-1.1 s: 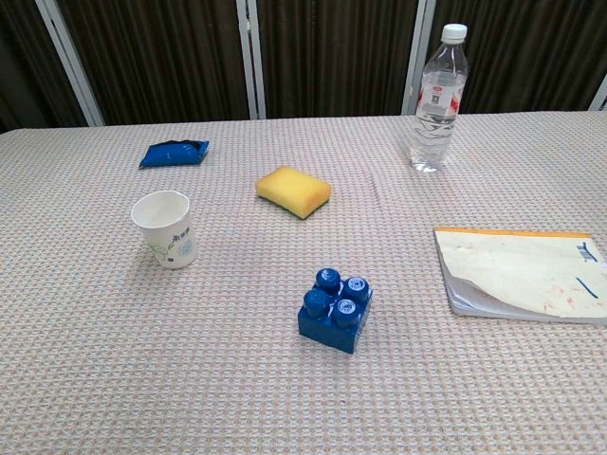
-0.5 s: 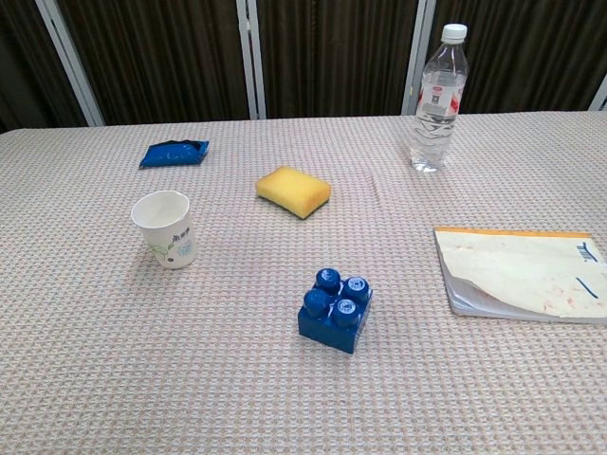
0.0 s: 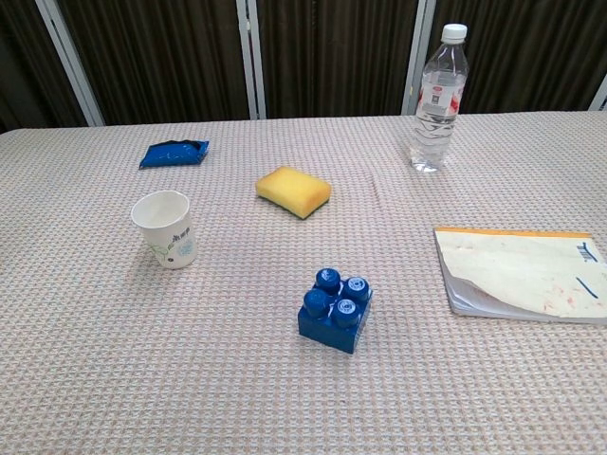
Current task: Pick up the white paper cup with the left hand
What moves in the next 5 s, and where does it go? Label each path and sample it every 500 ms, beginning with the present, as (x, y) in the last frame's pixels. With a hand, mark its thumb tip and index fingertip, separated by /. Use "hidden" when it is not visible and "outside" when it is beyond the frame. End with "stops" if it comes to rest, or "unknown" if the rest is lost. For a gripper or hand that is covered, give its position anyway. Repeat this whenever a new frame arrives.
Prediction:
white paper cup: (166, 228) (166, 228) (166, 228) (166, 228) (169, 229) (170, 239) (163, 261) (135, 269) (134, 264) (133, 265) (156, 257)
robot hand: outside (56, 223)/(92, 127) (123, 233)/(156, 159) (143, 239)/(171, 175) (158, 244)/(177, 191) (164, 258)/(177, 207) (156, 285)/(169, 232) (112, 294)/(145, 209) (127, 288)/(156, 226) (141, 289)/(157, 244) (170, 278)/(176, 232)

